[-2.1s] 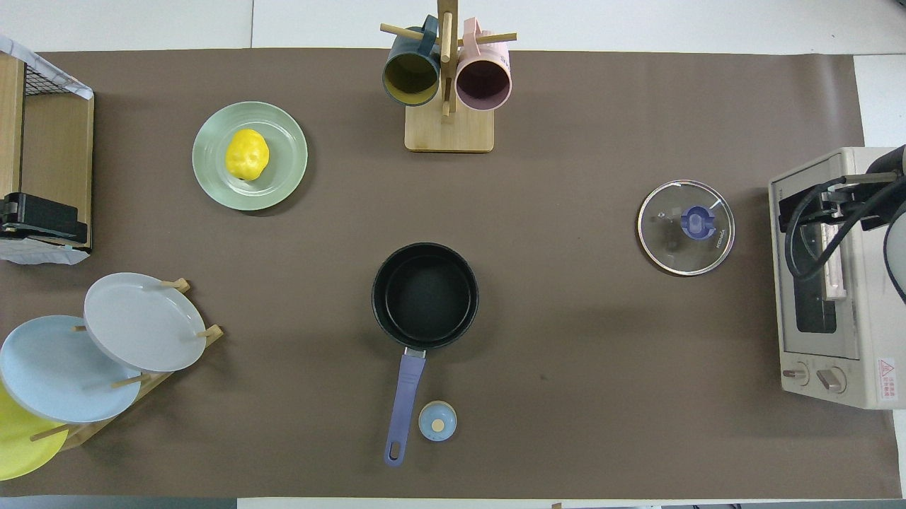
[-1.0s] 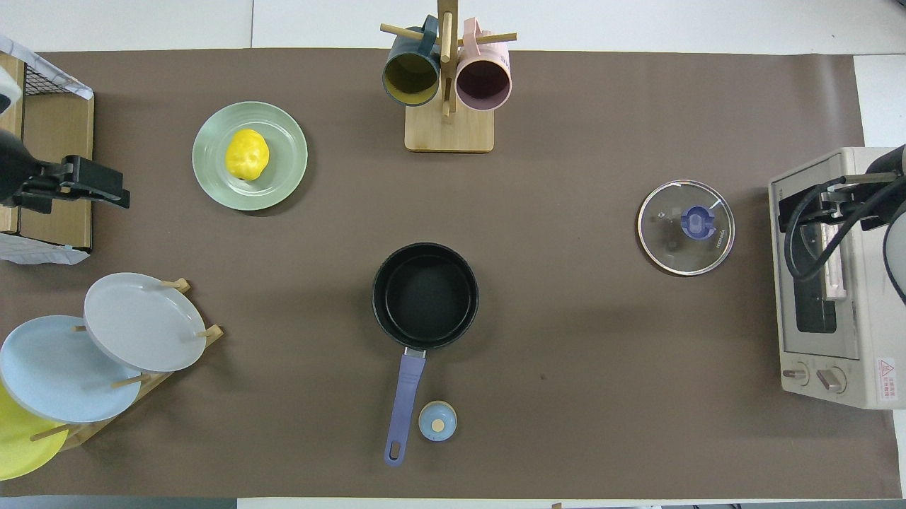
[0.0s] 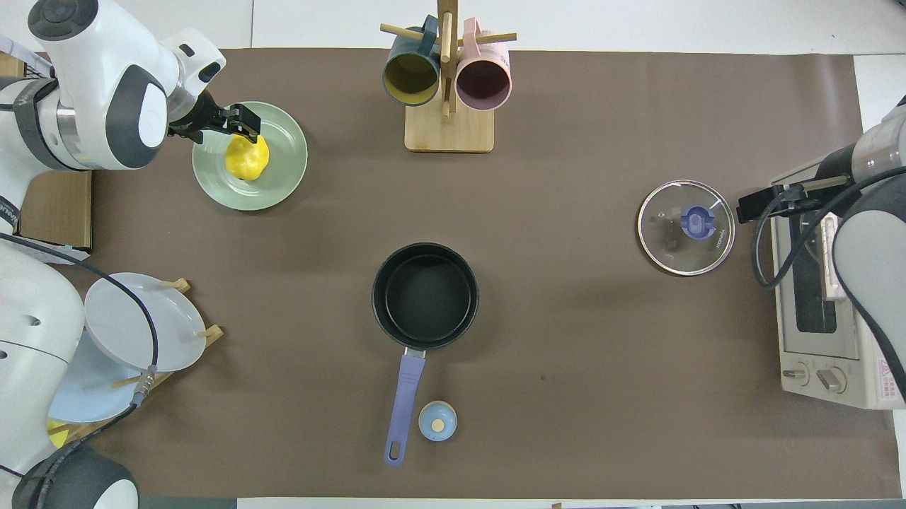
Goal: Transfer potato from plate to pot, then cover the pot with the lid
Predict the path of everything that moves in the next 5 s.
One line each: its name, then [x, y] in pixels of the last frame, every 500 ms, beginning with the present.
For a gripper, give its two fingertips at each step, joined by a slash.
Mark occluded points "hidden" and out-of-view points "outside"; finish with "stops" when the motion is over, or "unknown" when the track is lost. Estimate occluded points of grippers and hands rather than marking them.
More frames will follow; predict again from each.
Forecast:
yellow potato: [246, 154] [246, 154] [239, 150] [235, 149] [291, 225] [386, 282] [423, 305] [426, 311] hidden hidden [426, 314]
glass lid with blue knob: [685, 228] [685, 228] [685, 228] [685, 228] [685, 228] [684, 224] [650, 223] [592, 230] [562, 243] [549, 250] [528, 251]
robot's left gripper: [249, 135]/[199, 135] [262, 147]/[213, 147] [259, 150]/[228, 150] [250, 139]/[214, 140] [299, 211]/[255, 218] [416, 278]/[379, 283] [441, 283]/[407, 287] [438, 298]/[406, 300] [444, 305]/[411, 307] [448, 305]/[406, 305] [429, 275]/[373, 277]
robot's right gripper: [804, 208]/[739, 217] [726, 207]/[674, 220] [704, 212]/[658, 230] [714, 215]/[669, 232] [708, 220]/[671, 234] [705, 217]/[674, 229] [679, 211]/[647, 225] [618, 222]/[579, 232] [575, 240]/[534, 248] [572, 242]/[531, 250] [564, 237]/[524, 245]

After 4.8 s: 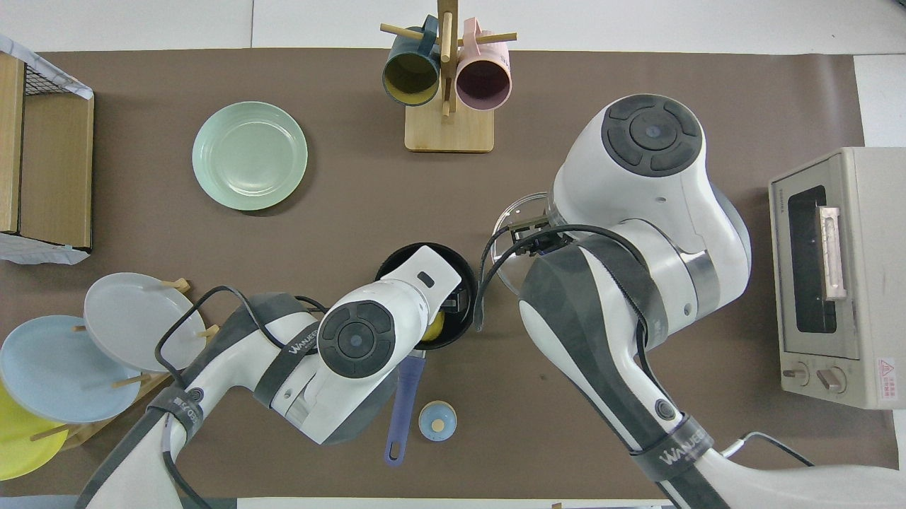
glass lid with blue knob: [549, 250] [499, 252] hidden [426, 293] [426, 294] [426, 295] [426, 296] [426, 296] hidden [426, 296] [426, 296]
robot's left gripper: [447, 292]/[394, 294] [359, 234]/[296, 239] [164, 213]/[88, 213] [110, 232]/[33, 230] [80, 235]/outside [91, 233]/[10, 231] stops
robot's right gripper: [571, 241]/[531, 249] [524, 246]/[484, 252] [449, 291]/[410, 295] [439, 299]/[400, 302] [438, 299]/[399, 302] [441, 296]/[402, 300] [439, 295]/[401, 298] [440, 294]/[400, 298] [464, 276]/[407, 281] [543, 227]/[482, 237] [713, 181]/[646, 195]

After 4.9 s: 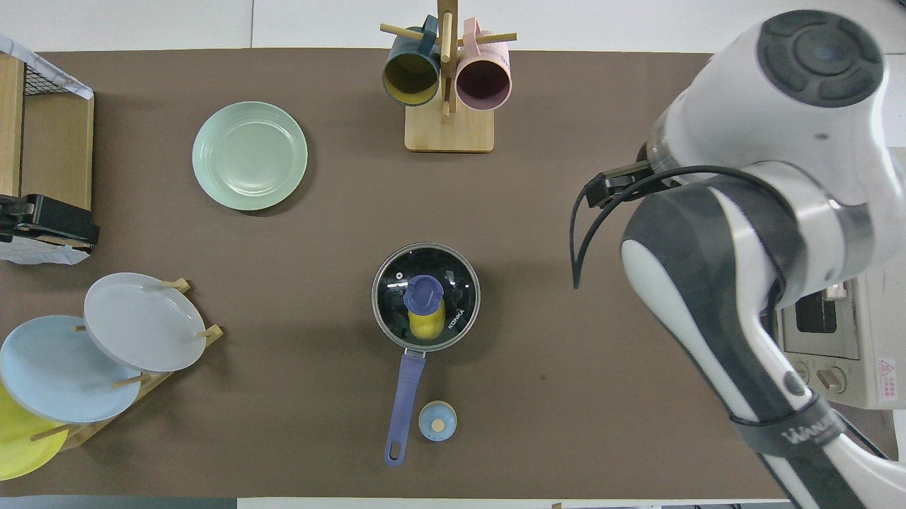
robot's right gripper: [669, 188]/[604, 202] [797, 191]/[725, 199] [812, 217]/[738, 224] [825, 225]/[751, 229] [831, 220]/[758, 222] [840, 221]/[767, 221] stops

